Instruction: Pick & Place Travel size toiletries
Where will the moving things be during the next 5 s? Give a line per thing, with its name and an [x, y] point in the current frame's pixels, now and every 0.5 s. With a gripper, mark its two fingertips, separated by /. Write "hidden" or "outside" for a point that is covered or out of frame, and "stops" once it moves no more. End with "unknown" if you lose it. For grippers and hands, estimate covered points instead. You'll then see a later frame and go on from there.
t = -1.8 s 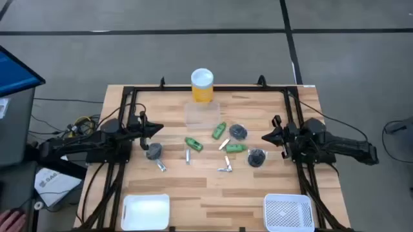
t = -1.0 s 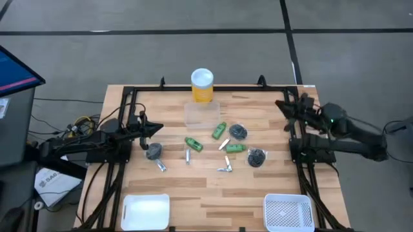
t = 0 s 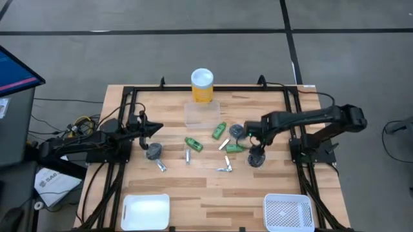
black round packet in clear wrap: [257, 158] [257, 158] [257, 157] [258, 158] [266, 167] [280, 182] [288, 196] [288, 208] [281, 211] stops
robot's right gripper: [257, 153]/[264, 142] [257, 157]/[264, 148] [261, 156]/[263, 153] [262, 156]/[263, 156] [259, 161]/[259, 161] [276, 175]/[276, 175] [301, 200]/[301, 200] [299, 209]/[299, 209] [291, 209]/[291, 209] [287, 213]/[293, 210] [271, 172]/[278, 169]

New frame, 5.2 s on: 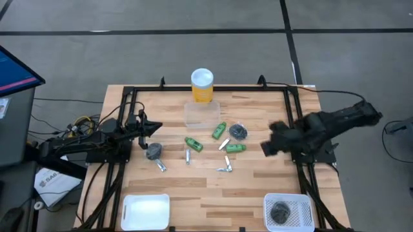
black round packet in clear wrap: [238, 131] [238, 131] [238, 131] [237, 131] [237, 131] [236, 132] [236, 132] [232, 130] [240, 140] [247, 150] [268, 183]
robot's right gripper: [266, 151]/[274, 149] [250, 128]/[259, 127] [245, 130]/[254, 131] [244, 133]/[252, 135] [244, 134]/[249, 136] [246, 136]/[249, 137] [248, 138]/[248, 138] [240, 135]/[240, 135] [239, 127]/[239, 127] [246, 142]/[246, 142] [269, 182]/[269, 182]

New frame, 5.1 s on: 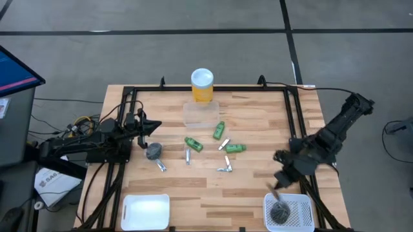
black round packet in clear wrap: [273, 191] [290, 204] [294, 212] [292, 213] stops
robot's left gripper: [162, 122]/[162, 123] [162, 122]/[162, 122] [162, 122]/[162, 122] [162, 122]/[162, 122] [161, 122]/[161, 122] [152, 115]/[150, 121] [171, 116]/[171, 122] [163, 139]/[167, 143] [147, 152]/[153, 155] [137, 158]/[146, 166] [140, 158]/[148, 168]
robot's right gripper: [276, 190]/[276, 190] [294, 206]/[294, 206] [297, 211]/[297, 211] [292, 208]/[294, 207] [281, 209]/[288, 203] [260, 179]/[265, 175] [251, 155]/[253, 150] [254, 152]/[257, 146] [256, 152]/[258, 147] stops

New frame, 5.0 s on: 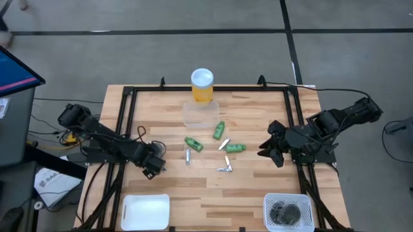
black round packet in clear wrap: [154, 151] [154, 151] [154, 151] [154, 150] [157, 153] [162, 157] [168, 158] [176, 154] [182, 153] [188, 151] [194, 147]
robot's left gripper: [140, 158]/[148, 168] [141, 156]/[147, 166] [139, 157]/[144, 165] [143, 161]/[144, 163] [148, 164]/[148, 164] [153, 165]/[153, 165] [162, 162]/[162, 162] [173, 157]/[173, 157] [179, 157]/[179, 157] [181, 157]/[181, 157] [183, 155]/[183, 155]
robot's right gripper: [257, 153]/[259, 148] [257, 152]/[259, 147] [257, 153]/[259, 147] [257, 153]/[259, 147] [256, 152]/[258, 147] [246, 141]/[248, 134] [225, 150]/[225, 139] [203, 153]/[202, 140] [191, 157]/[189, 145] [189, 159]/[188, 149] [191, 151]/[191, 150]

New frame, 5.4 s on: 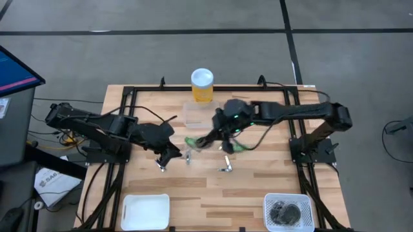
black round packet in clear wrap: [199, 144] [258, 172] [287, 212] [282, 215] hidden hidden [283, 211] stops
robot's left gripper: [180, 150]/[182, 154] [175, 140]/[176, 144] [173, 136]/[174, 140] [173, 135]/[174, 140] [173, 135]/[174, 140] [173, 134]/[174, 141] [171, 143]/[176, 148] [155, 159]/[161, 161] [153, 161]/[163, 162] [153, 159]/[167, 158] [154, 165]/[166, 163]
robot's right gripper: [207, 139]/[207, 138] [262, 168]/[262, 167] [296, 197]/[296, 197] [289, 211]/[289, 210] [288, 217]/[287, 214] [289, 218]/[285, 206] [272, 177]/[274, 167] [272, 159]/[275, 149] stops

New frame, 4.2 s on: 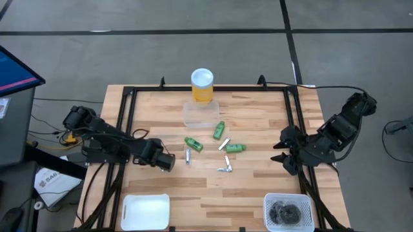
silver nail clipper: [161, 165] [161, 165] [161, 165] [162, 166] [163, 167] [163, 171] [153, 190] [145, 206] hidden hidden hidden
robot's left gripper: [151, 161]/[165, 161] [154, 162]/[167, 161] [154, 165]/[164, 163] [159, 163]/[161, 163] [165, 160]/[167, 160] [159, 178]/[160, 178] [141, 207]/[141, 209] [146, 205]/[146, 207] [146, 204]/[146, 207] [146, 204]/[146, 207] [143, 206]/[143, 213]

